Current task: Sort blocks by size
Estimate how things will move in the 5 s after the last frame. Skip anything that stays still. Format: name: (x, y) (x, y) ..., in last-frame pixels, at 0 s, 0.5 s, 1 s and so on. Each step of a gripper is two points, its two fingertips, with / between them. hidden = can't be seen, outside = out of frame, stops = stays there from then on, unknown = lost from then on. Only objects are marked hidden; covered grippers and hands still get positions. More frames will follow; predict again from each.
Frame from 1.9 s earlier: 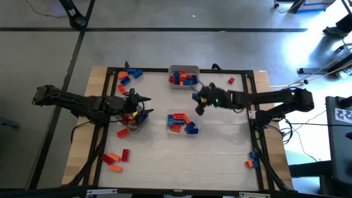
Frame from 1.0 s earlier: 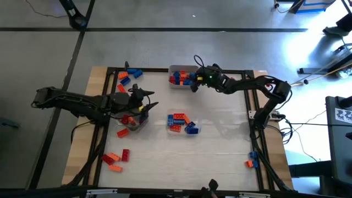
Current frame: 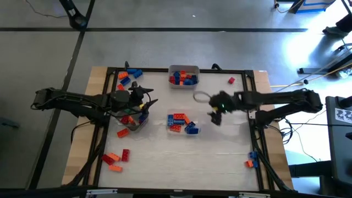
robot's right gripper: (207, 113)/(210, 105) (229, 147)/(234, 139) (243, 168)/(248, 161) (250, 171)/(254, 163) (249, 169)/(253, 160) (241, 164)/(246, 156) (236, 159)/(240, 151) (232, 156)/(237, 148) (232, 156)/(235, 150) (232, 154)/(233, 151) (215, 143)/(216, 140)

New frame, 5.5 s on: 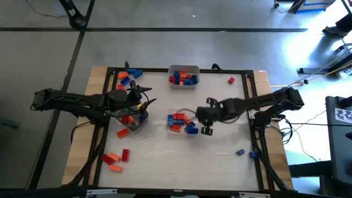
small orange block: hidden (193, 88) (188, 76) (185, 73) (184, 71) (176, 70) stops
robot's left gripper: (152, 89)/(156, 99) (149, 92)/(152, 102) (149, 93)/(152, 102) (147, 92)/(150, 102) stops
robot's right gripper: (202, 120)/(202, 117) (192, 90)/(193, 87) (188, 75)/(190, 73) (185, 74)/(187, 72) (185, 72)/(187, 70) (187, 75)/(192, 69) (211, 110)/(215, 103) (229, 137)/(231, 130) (236, 145)/(237, 137) (242, 152)/(241, 144) (242, 155)/(240, 148)

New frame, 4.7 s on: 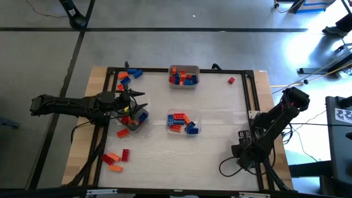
robot's right gripper: (244, 153)/(242, 145) (241, 153)/(240, 149) (228, 151)/(228, 147) (202, 119)/(202, 115) (192, 85)/(194, 82) (188, 78)/(191, 75) (195, 92)/(199, 84) (224, 129)/(226, 120) (237, 145)/(237, 136) (247, 158)/(245, 149) (253, 160)/(253, 151)

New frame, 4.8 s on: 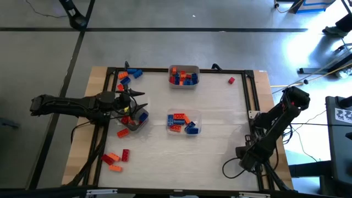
small blue block: hidden hidden hidden hidden (205, 116) (198, 100) (190, 84) (187, 78) stops
robot's left gripper: (145, 94)/(147, 103) (145, 94)/(147, 104) (145, 94)/(147, 103) (145, 93)/(148, 103) (145, 93)/(148, 103) (145, 93)/(148, 103) (145, 94)/(148, 103) (142, 87)/(147, 95) (129, 70)/(137, 74) (133, 71)/(140, 74) (135, 73)/(141, 77)
robot's right gripper: (252, 160)/(251, 151) (254, 159)/(253, 150) (252, 156)/(252, 151) (228, 149)/(229, 144) (203, 120)/(205, 115) (195, 85)/(197, 82) (186, 75)/(190, 72) (186, 72)/(191, 64) (179, 93)/(182, 82) (178, 106)/(179, 95) (176, 107)/(178, 96)

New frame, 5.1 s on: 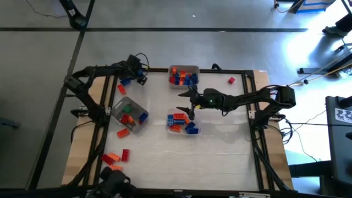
long blue block: (137, 74) (139, 74) (154, 78) (170, 103) (177, 119) (183, 128) stops
robot's left gripper: (136, 74)/(142, 78) (138, 76)/(141, 78) (149, 74)/(151, 76) (169, 105)/(169, 108) (175, 114)/(174, 119) (155, 87)/(158, 93) (127, 74)/(132, 77) (126, 78)/(127, 79) (126, 79)/(126, 79) (128, 80)/(128, 80) (136, 83)/(136, 83)
robot's right gripper: (176, 107)/(178, 96) (176, 107)/(178, 96) (187, 100)/(191, 89) (191, 100)/(195, 90) (191, 101)/(196, 90) (191, 101)/(195, 91) (190, 102)/(194, 92) stops

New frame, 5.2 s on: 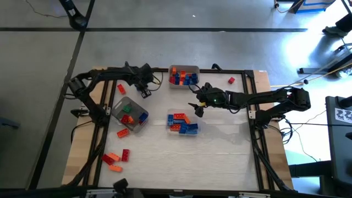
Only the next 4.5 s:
long blue block: hidden hidden hidden hidden (158, 91) (164, 101) (175, 116) (180, 125) stops
robot's left gripper: (144, 86)/(144, 86) (144, 84)/(146, 87) (141, 83)/(143, 89) (142, 87)/(143, 91) (150, 83)/(151, 87) (171, 104)/(171, 108) (180, 118)/(179, 123) (172, 105)/(172, 113) (145, 77)/(149, 83) (131, 73)/(134, 75)

